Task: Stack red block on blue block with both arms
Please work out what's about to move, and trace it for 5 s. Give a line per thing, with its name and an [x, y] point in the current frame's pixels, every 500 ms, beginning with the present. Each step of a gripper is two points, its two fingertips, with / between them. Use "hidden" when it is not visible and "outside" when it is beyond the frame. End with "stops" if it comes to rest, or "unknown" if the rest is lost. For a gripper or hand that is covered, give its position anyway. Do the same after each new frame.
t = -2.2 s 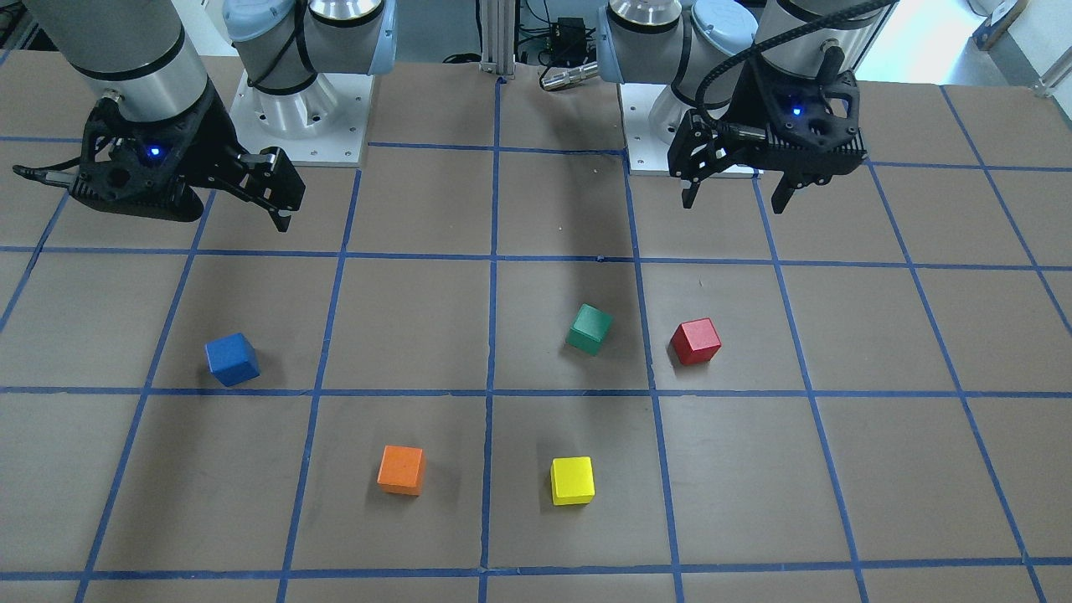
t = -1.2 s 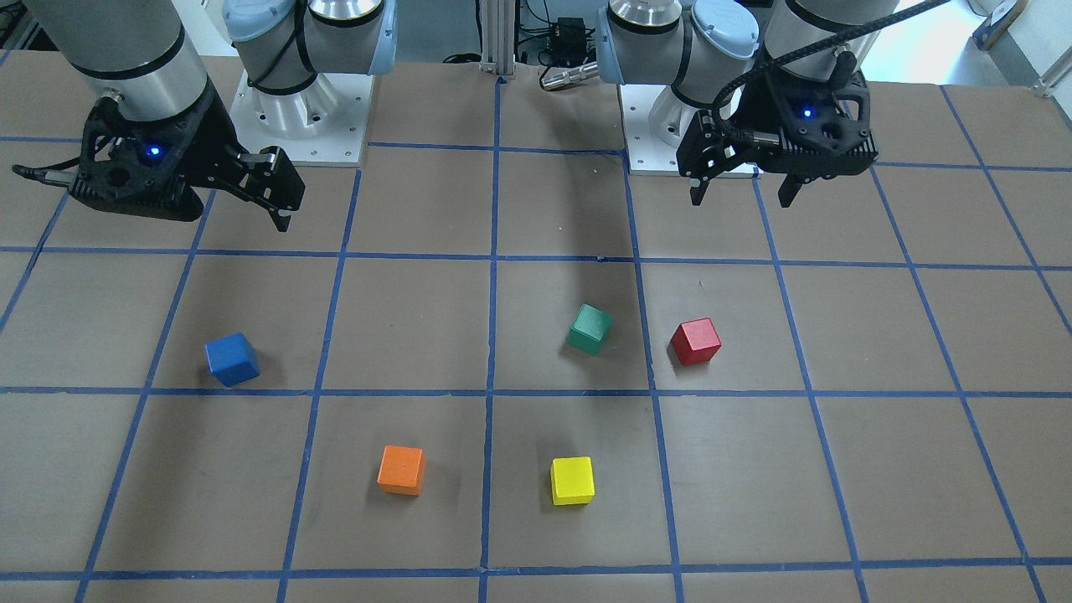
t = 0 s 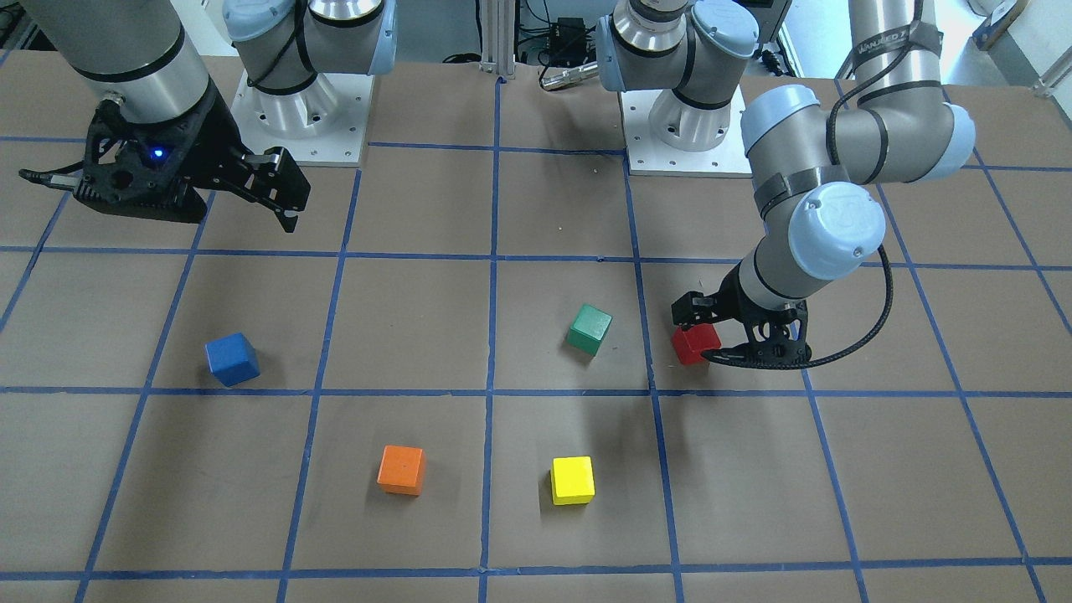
red block: [695, 342] [699, 344] [696, 348] [624, 358] [552, 368] [486, 378] [486, 390] stops
robot's left gripper: [745, 320]/[686, 322] [730, 339]/[675, 342] [717, 343]/[685, 344] [699, 359]/[662, 359] [566, 360]/[527, 359] [506, 378]/[470, 379] [508, 388]/[467, 387] [546, 382]/[479, 381] [670, 311]/[594, 302] [752, 226]/[668, 217] [764, 197]/[679, 192]
robot's right gripper: [290, 226]/[207, 218] [290, 226]/[207, 217] [291, 226]/[208, 218] [291, 228]/[208, 219] [290, 228]/[207, 219] [291, 229]/[208, 220] [291, 228]/[209, 220] [289, 235]/[206, 227] [296, 263]/[215, 255] [351, 342]/[271, 340] [440, 386]/[366, 385]

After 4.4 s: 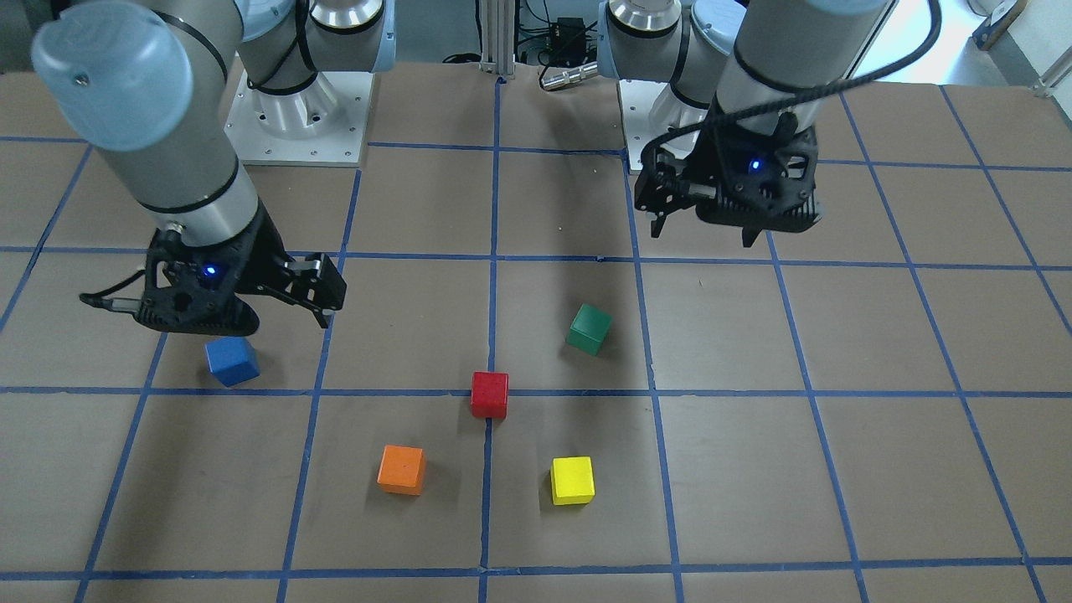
red block: [489, 395] [489, 395] [489, 395] [489, 395] [489, 395] [489, 399] [489, 404] [435, 393] [359, 377] [283, 362] [252, 361]
robot's left gripper: [740, 241]/[658, 233] [762, 202]/[677, 195] [765, 191]/[681, 188] [763, 183]/[679, 180] [766, 182]/[683, 179] [771, 188]/[686, 180] [772, 190]/[687, 181] [772, 198]/[687, 190] stops
robot's right gripper: [326, 319]/[245, 315] [424, 382]/[349, 381] [474, 385]/[405, 384] [501, 380]/[436, 382] [513, 384]/[450, 388] [515, 392]/[454, 395] [511, 393]/[469, 395] [507, 393]/[470, 395] [421, 378]/[380, 375] [309, 359]/[266, 356] [244, 348]/[201, 350]

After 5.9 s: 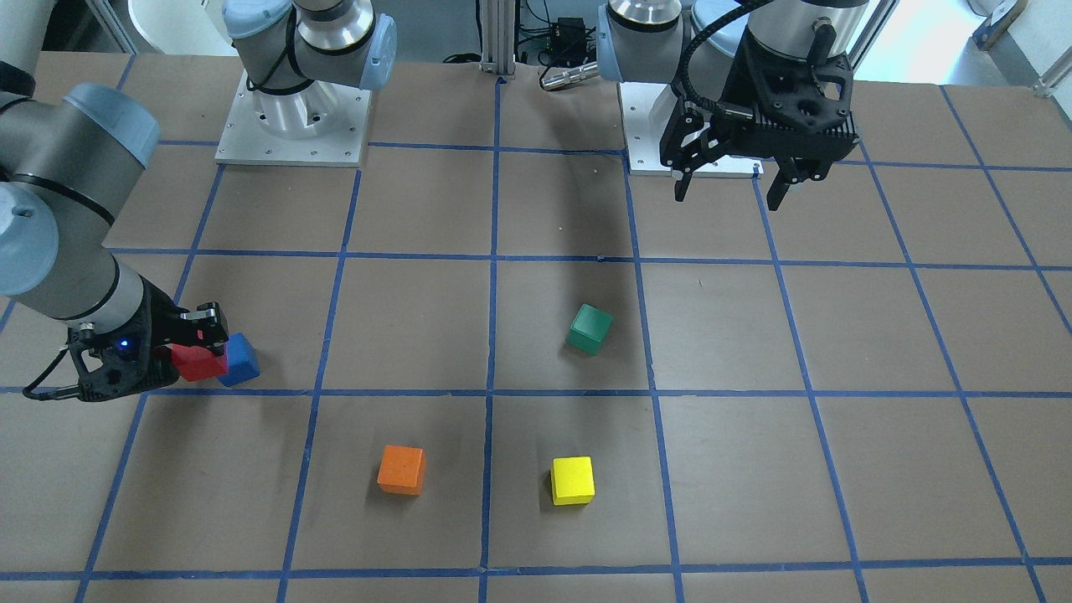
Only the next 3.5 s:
robot's right gripper: [220, 350]/[179, 360] [230, 347]/[191, 357] [234, 346]/[195, 356] [235, 345]/[194, 356] [242, 340]/[175, 357] [227, 318]/[153, 329] [257, 250]/[174, 253] [305, 236]/[220, 240]

